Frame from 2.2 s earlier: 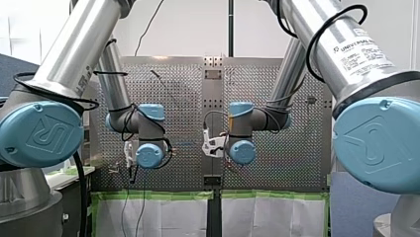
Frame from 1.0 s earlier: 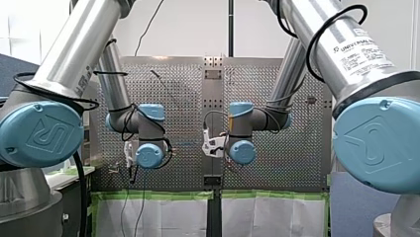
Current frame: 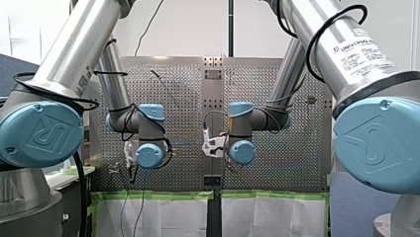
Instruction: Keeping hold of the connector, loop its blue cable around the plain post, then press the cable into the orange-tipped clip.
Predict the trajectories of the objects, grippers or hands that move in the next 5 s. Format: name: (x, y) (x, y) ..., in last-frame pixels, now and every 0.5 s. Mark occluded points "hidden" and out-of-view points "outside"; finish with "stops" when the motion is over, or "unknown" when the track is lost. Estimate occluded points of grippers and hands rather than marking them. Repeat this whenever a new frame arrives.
blue cable with connector: (151, 178) (151, 178) (151, 178) (151, 178) (151, 178) (149, 179) (147, 180) (148, 172) (148, 158) (147, 148) (146, 142)
robot's left gripper: (165, 145) (165, 145) (165, 145) (165, 145) (165, 145) (160, 150) (159, 151) (160, 136) (158, 110) (155, 85) (151, 68)
robot's right gripper: (225, 140) (225, 140) (225, 140) (225, 140) (225, 140) (224, 158) (225, 162) (221, 143) (219, 112) (221, 79) (220, 68)

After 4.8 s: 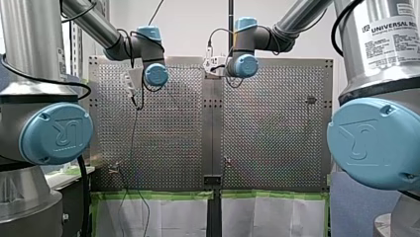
blue cable with connector: (146, 143) (144, 140) (141, 139) (138, 138) (135, 139) (133, 140) (132, 142) (133, 144) (138, 146) (142, 147) (143, 148)
robot's left gripper: (151, 73) (150, 62) (141, 53) (141, 61) (137, 64) (134, 73) (138, 76) (138, 76) (140, 81) (141, 83) (142, 85)
robot's right gripper: (221, 69) (216, 72) (212, 64) (211, 60) (210, 63) (210, 65) (209, 72) (206, 78) (205, 87) (204, 101) (203, 111)

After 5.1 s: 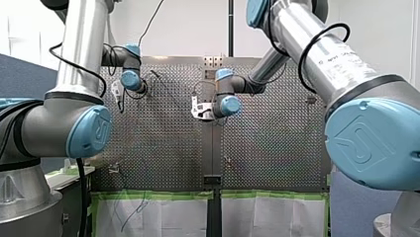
blue cable with connector: (143, 148) (144, 147) (142, 140) (147, 139) (151, 139) (155, 140) (156, 140) (157, 140) (157, 138) stops
robot's right gripper: (204, 115) (204, 137) (207, 161) (217, 185) (229, 203) (239, 208) (245, 222) (252, 210) (252, 194) (254, 177) (258, 178)

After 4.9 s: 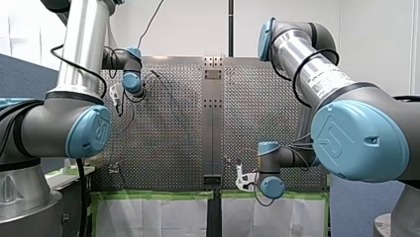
robot's left gripper: (139, 93) (139, 93) (137, 94) (141, 94) (139, 92) (137, 93) (139, 93) (130, 85) (122, 54) (137, 47) (151, 55)

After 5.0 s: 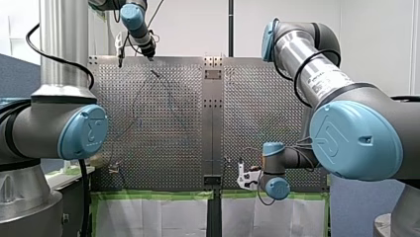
robot's left gripper: (151, 55) (146, 49) (149, 56) (150, 59) (147, 59) (141, 58) (142, 58) (143, 58) (155, 54) (173, 59) (171, 70)

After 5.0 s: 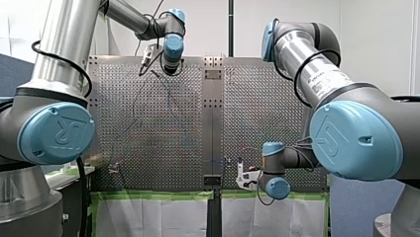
robot's left gripper: (171, 70) (174, 76) (176, 79) (173, 80) (172, 82) (169, 81) (169, 86) (169, 86) (170, 92) (171, 97) (174, 109)

